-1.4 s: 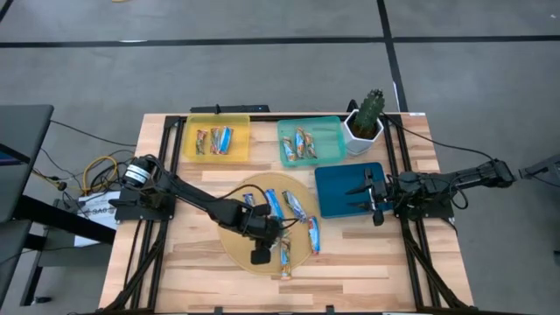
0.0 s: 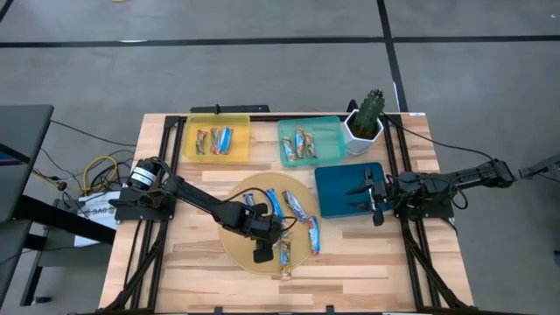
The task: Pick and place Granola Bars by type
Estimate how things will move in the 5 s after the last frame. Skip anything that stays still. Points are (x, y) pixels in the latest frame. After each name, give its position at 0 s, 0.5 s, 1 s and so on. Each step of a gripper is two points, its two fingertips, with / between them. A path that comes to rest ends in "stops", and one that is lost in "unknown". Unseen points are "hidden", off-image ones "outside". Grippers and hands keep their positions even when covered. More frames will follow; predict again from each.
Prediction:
tan-wrapped granola bar: (277, 242) (277, 242) (277, 242) (279, 240) (285, 238) (300, 222) (308, 199) (309, 177) (304, 156) (299, 134) (297, 127)
left gripper: (283, 234)/(278, 246) (282, 235)/(278, 246) (281, 236)/(278, 245) (282, 238)/(280, 242) (288, 235)/(286, 238) (301, 218)/(301, 222) (308, 198)/(309, 202) (308, 177)/(310, 181) (303, 157)/(305, 160) (297, 136)/(300, 139) (295, 128)/(297, 132)

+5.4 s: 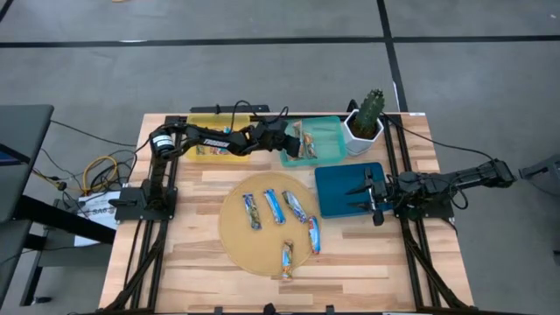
left gripper: (296, 137)/(297, 141) (296, 138)/(297, 142) (294, 136)/(297, 144) (293, 134)/(297, 147) (303, 133)/(307, 147) (310, 155)/(309, 169) (300, 198)/(295, 211) (291, 228)/(282, 240) (280, 248)/(269, 258) (277, 253)/(267, 265) (283, 255)/(273, 267)

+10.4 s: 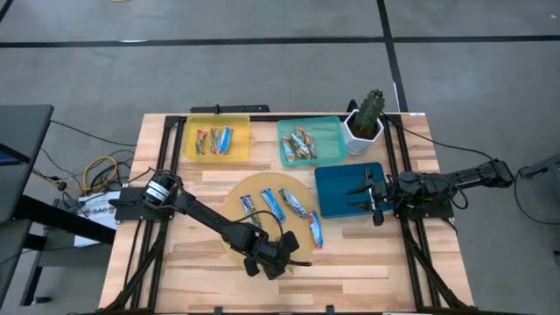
left gripper: (286, 252)/(273, 264) (286, 252)/(273, 264) (288, 252)/(275, 264) (287, 250)/(275, 262) (290, 249)/(278, 262) (290, 249)/(278, 262) (291, 249)/(279, 262) (291, 250)/(279, 262) (291, 251)/(279, 262) (293, 255)/(281, 267) (296, 259)/(283, 271)

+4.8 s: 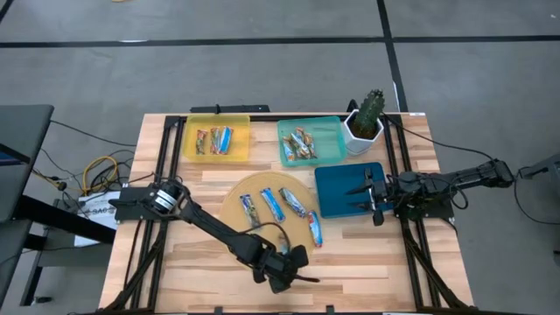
orange and blue granola bar: (285, 252) (287, 248) (289, 244) (288, 244) (288, 244) (288, 243) (291, 237) (300, 218) hidden hidden (291, 144)
left gripper: (295, 260)/(283, 272) (297, 256)/(285, 268) (298, 249)/(286, 259) (296, 249)/(287, 257) (295, 249)/(288, 255) (293, 248)/(289, 252) (296, 242)/(291, 245) (304, 222)/(300, 225) (307, 192)/(304, 195) (304, 162)/(301, 165) (296, 146)/(292, 150)

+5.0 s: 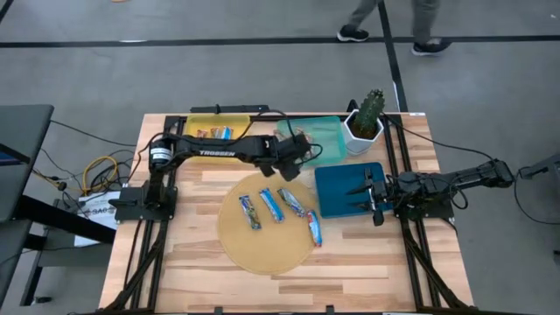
left gripper: (296, 146)/(292, 150) (292, 148)/(289, 151) (294, 148)/(289, 153) (298, 147)/(288, 157) (306, 156)/(297, 168) (309, 186)/(300, 199) (310, 214)/(300, 228) (305, 231)/(296, 245) (300, 243)/(293, 257) (310, 235)/(304, 250) (314, 227)/(311, 243)

